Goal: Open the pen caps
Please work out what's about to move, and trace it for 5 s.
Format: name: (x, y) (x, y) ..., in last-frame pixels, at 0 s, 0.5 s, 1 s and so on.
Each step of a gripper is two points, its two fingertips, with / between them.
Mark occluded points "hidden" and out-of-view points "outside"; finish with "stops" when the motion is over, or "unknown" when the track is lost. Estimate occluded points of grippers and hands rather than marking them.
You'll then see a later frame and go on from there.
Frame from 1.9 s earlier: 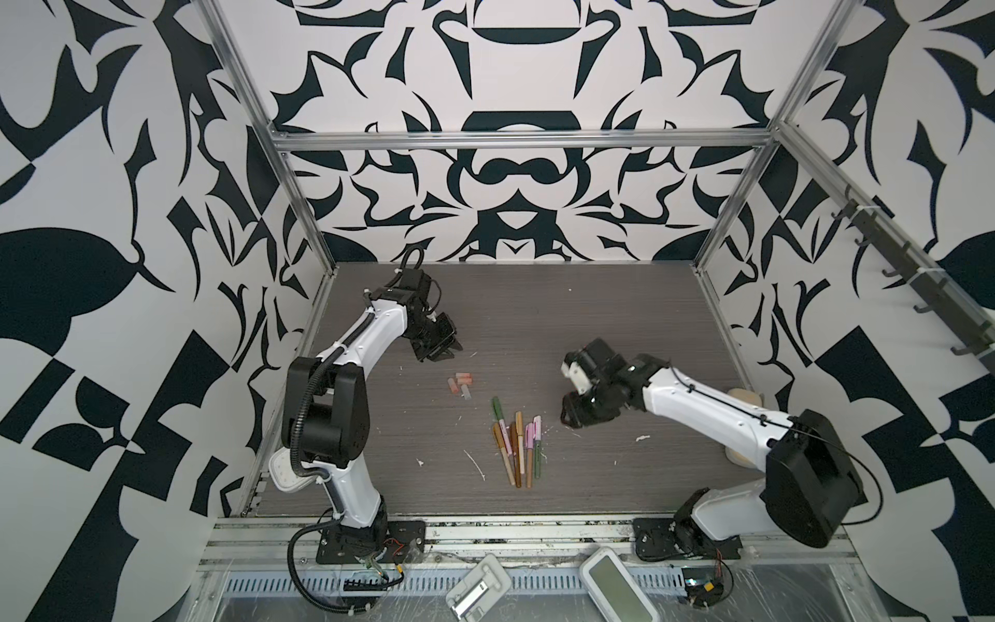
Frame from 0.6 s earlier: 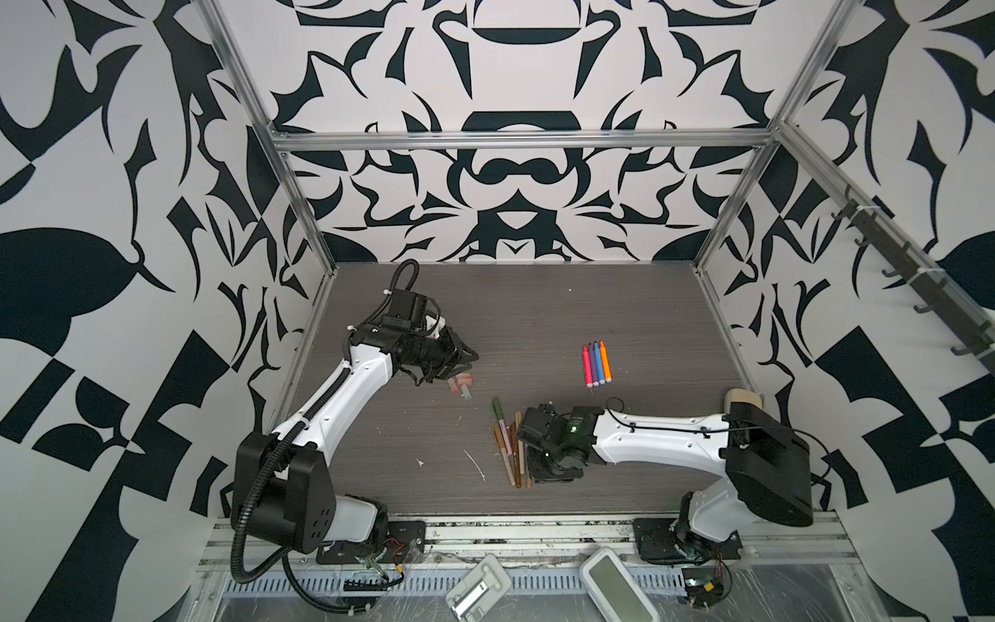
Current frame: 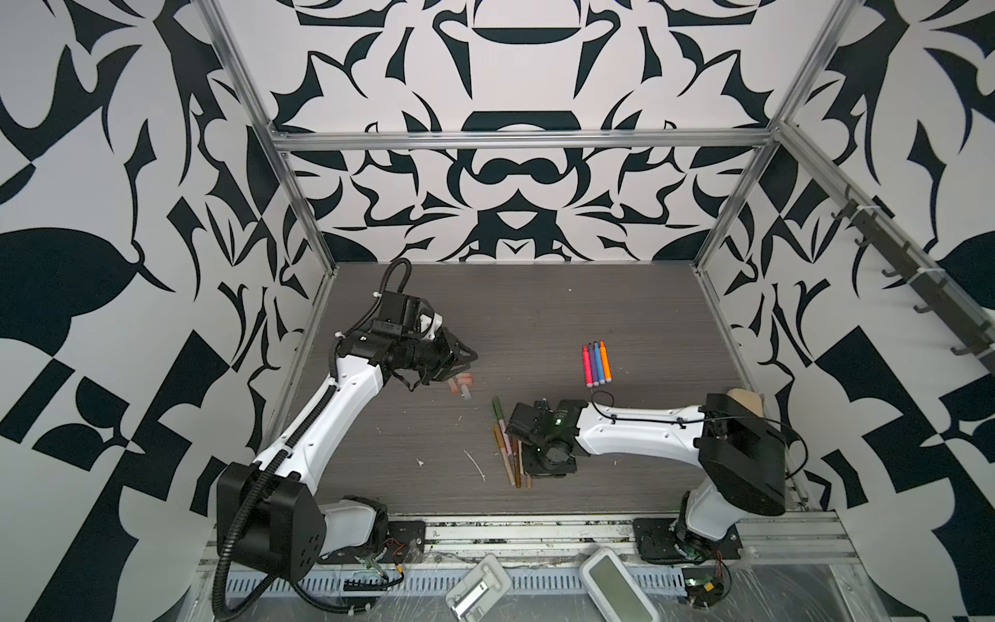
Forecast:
green pen body: hidden hidden hidden (585, 435) (548, 430) (531, 414) (527, 406) (525, 404) (523, 402) stops
pale pink pen cap: hidden hidden hidden (574, 404) (538, 400) (525, 384) (521, 376) (519, 375) (517, 373) (513, 371) (508, 369)
robot's left gripper: (470, 364)/(477, 356) (468, 363)/(475, 355) (469, 373)/(476, 364) (491, 409)/(498, 400) (503, 386)/(511, 378) (514, 374)/(522, 367) (517, 375)/(526, 368) (516, 375)/(525, 368) (515, 376)/(524, 369) (516, 375)/(523, 370) (511, 370)/(515, 367)
robot's right gripper: (535, 469)/(545, 469) (540, 469)/(550, 468) (558, 464)/(560, 464) (583, 453)/(585, 453) (548, 442)/(551, 441) (532, 427)/(534, 427) (527, 421)/(530, 421) (524, 418)/(526, 418) (522, 416)/(524, 416) stops

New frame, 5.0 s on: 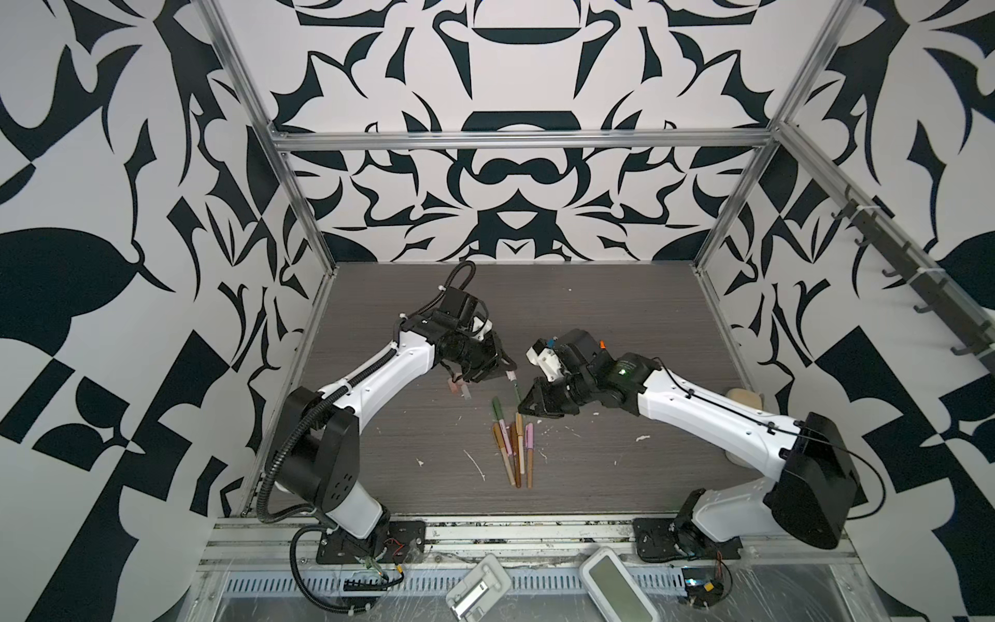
green pen body: (518, 397) (515, 386) (516, 390) (522, 413) (537, 424) (558, 422) (559, 421) (560, 421) (561, 403) hidden (567, 386)
pale pink pen cap: (508, 369) (504, 358) (501, 354) (485, 336) (468, 343) (446, 375) (437, 388) (438, 395) stops
robot's left gripper: (511, 370)/(515, 367) (507, 359)/(510, 356) (506, 360)/(510, 357) (504, 358)/(507, 355) (476, 321)/(479, 318) (445, 376)/(449, 374) (435, 390)/(439, 388) (436, 395)/(442, 391) (436, 394)/(444, 390) (438, 377)/(446, 372) (437, 375)/(444, 370)
robot's right gripper: (520, 411)/(522, 411) (513, 401)/(520, 401) (510, 397)/(517, 398) (509, 396)/(511, 396) (544, 453)/(547, 453) (556, 442)/(559, 442) (553, 439)/(556, 439) (558, 441)/(561, 441) (558, 425)/(562, 425) (567, 397)/(570, 396) (571, 394)/(575, 393)

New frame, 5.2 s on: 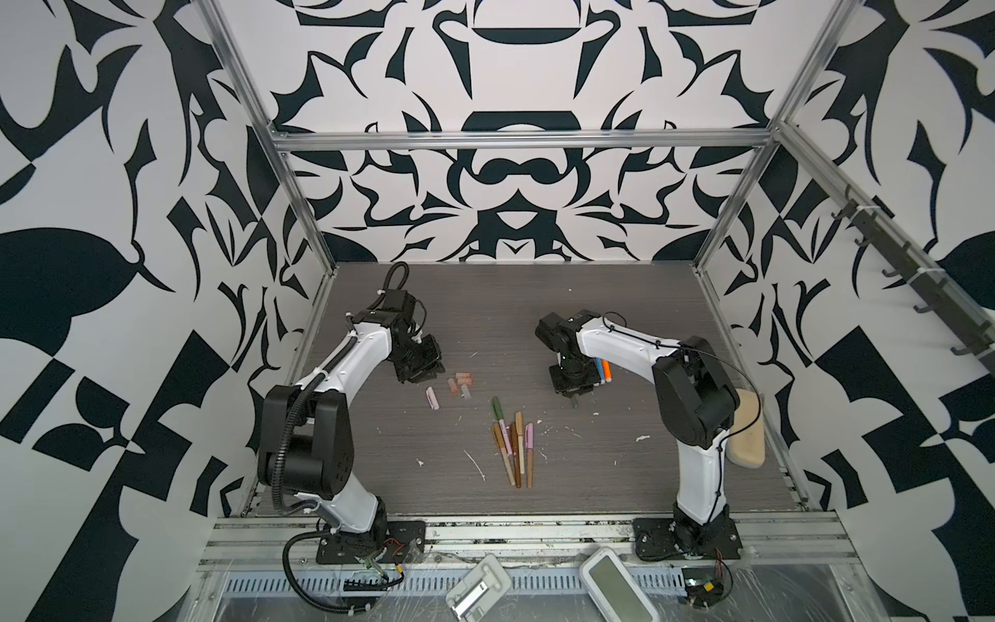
tan pen body: (529, 463) (529, 463) (529, 463) (529, 463) (529, 463) hidden hidden hidden hidden (535, 428) (525, 424)
bright pink pen cap: (529, 435) (529, 435) (529, 435) hidden hidden hidden hidden hidden hidden (527, 400) (517, 396)
robot's left gripper: (436, 375)/(444, 370) (437, 375)/(444, 370) (438, 379)/(445, 375) (440, 382)/(446, 378) (441, 384)/(446, 381) (441, 384)/(446, 380) (441, 385)/(445, 381) (441, 385)/(445, 382) (450, 392)/(456, 387) (472, 389)/(483, 377) (492, 394)/(503, 383)
robot's right gripper: (570, 396)/(579, 394) (570, 394)/(578, 392) (553, 407)/(561, 405) (535, 458)/(544, 456) (534, 475)/(541, 475) (526, 477)/(533, 477) (525, 481)/(532, 481) (531, 482)/(535, 483) (543, 453)/(546, 453) (537, 442)/(540, 443) (523, 438)/(526, 438)

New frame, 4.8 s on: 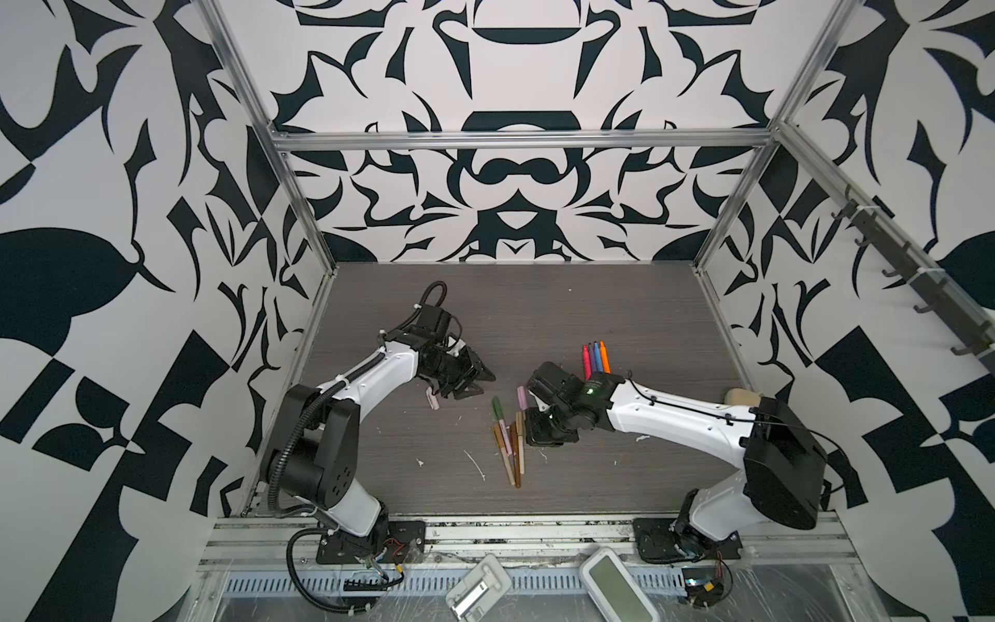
bright pink pen cap: (521, 398) (514, 395) (510, 395) (510, 395) (511, 393) (512, 388) (494, 360) (472, 342) (435, 368) (434, 387) (443, 394)
robot's left gripper: (484, 391)/(495, 379) (501, 397)/(513, 387) (510, 395)/(518, 388) (513, 394)/(519, 389) (516, 394)/(519, 391) (516, 395)/(520, 392) (505, 369)/(508, 366) (480, 341)/(484, 338) (437, 371)/(441, 368) (419, 400)/(428, 395) (421, 400)/(429, 395)
robot's right gripper: (528, 440)/(531, 440) (521, 438)/(524, 438) (515, 436)/(518, 436) (516, 429)/(519, 429) (516, 426)/(526, 426) (518, 420)/(521, 420) (510, 401)/(513, 401) (531, 449)/(534, 449) stops

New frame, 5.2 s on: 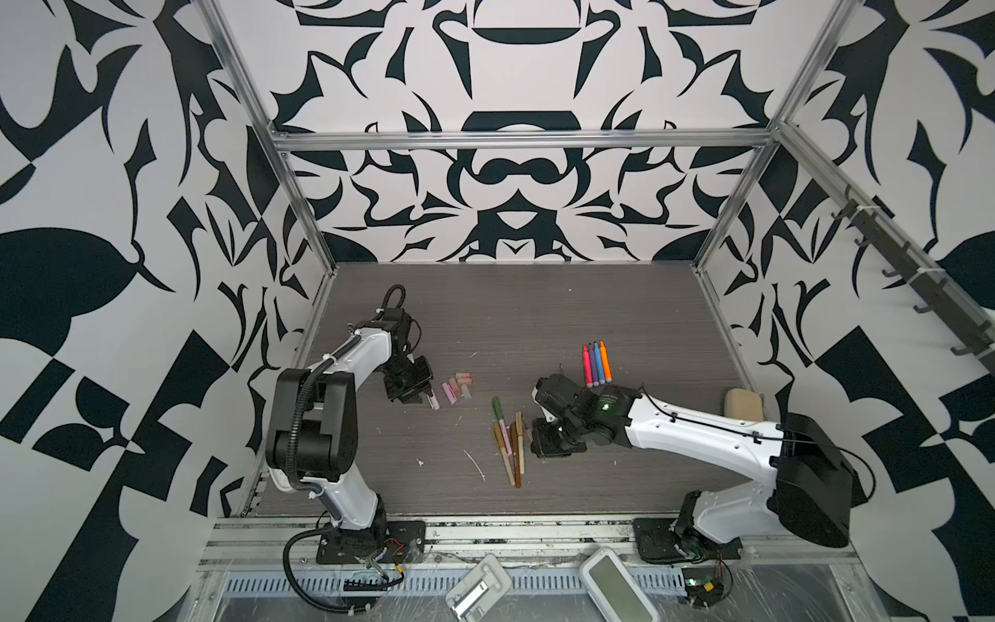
tan pen body: (535, 431) (545, 415) (558, 389) hidden (563, 387) (566, 390) (566, 390) (566, 390) (566, 390) (566, 390) hidden
robot's left gripper: (422, 400)/(432, 395) (427, 406)/(436, 400) (432, 401)/(441, 396) (436, 396)/(445, 391) (438, 395)/(445, 391) (439, 399)/(446, 395) (438, 399)/(446, 395) (437, 387)/(445, 382) (421, 359)/(429, 351) (420, 371)/(428, 362) (419, 373)/(426, 365)
robot's right gripper: (533, 449)/(536, 449) (552, 428)/(555, 428) (570, 400)/(573, 399) (567, 399)/(570, 399) (565, 396)/(569, 395) (563, 396)/(570, 394) (566, 388)/(574, 387) (526, 389)/(531, 388) (460, 403)/(465, 401) (454, 402)/(464, 399) (447, 400)/(457, 398)

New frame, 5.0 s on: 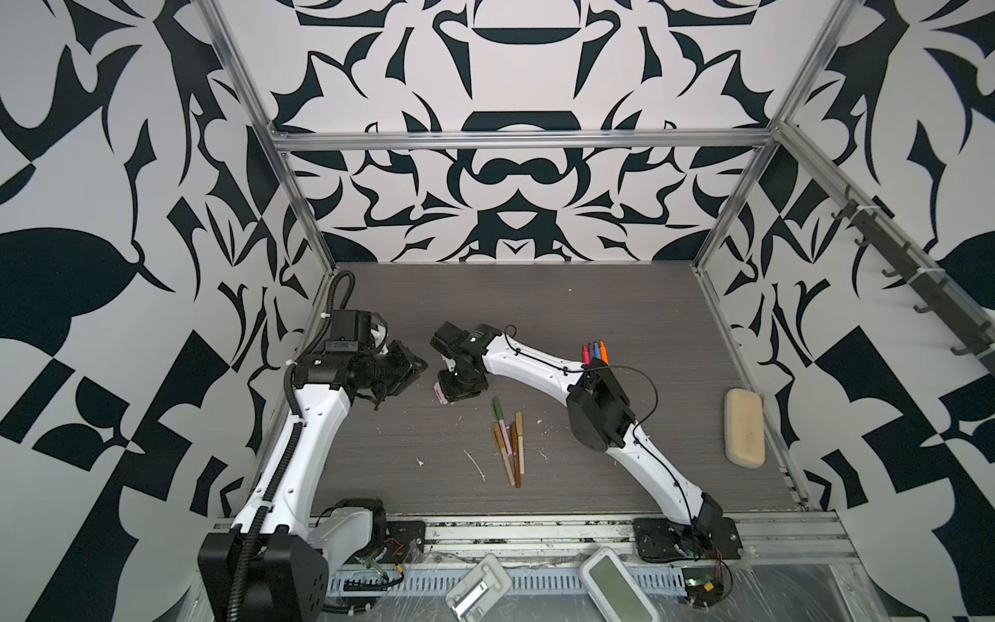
bright pink pen cap: (449, 393) (449, 393) hidden hidden (473, 429) (473, 429) (473, 429) (473, 429) (473, 429) hidden hidden
robot's left gripper: (419, 373)/(426, 365) (419, 374)/(426, 366) (419, 374)/(426, 366) (410, 372)/(418, 364) (425, 415)/(442, 395) (460, 418)/(480, 409) (472, 428)/(481, 406) (475, 428)/(478, 410) (479, 445)/(484, 420) (467, 452)/(473, 425) (467, 452)/(473, 428)
robot's right gripper: (447, 400)/(457, 398) (451, 401)/(457, 400) (463, 424)/(468, 423) (464, 452)/(467, 449) (504, 399)/(510, 396) (560, 410)/(567, 408) (580, 421)/(586, 420) (582, 427)/(588, 424) (593, 441)/(599, 438) stops

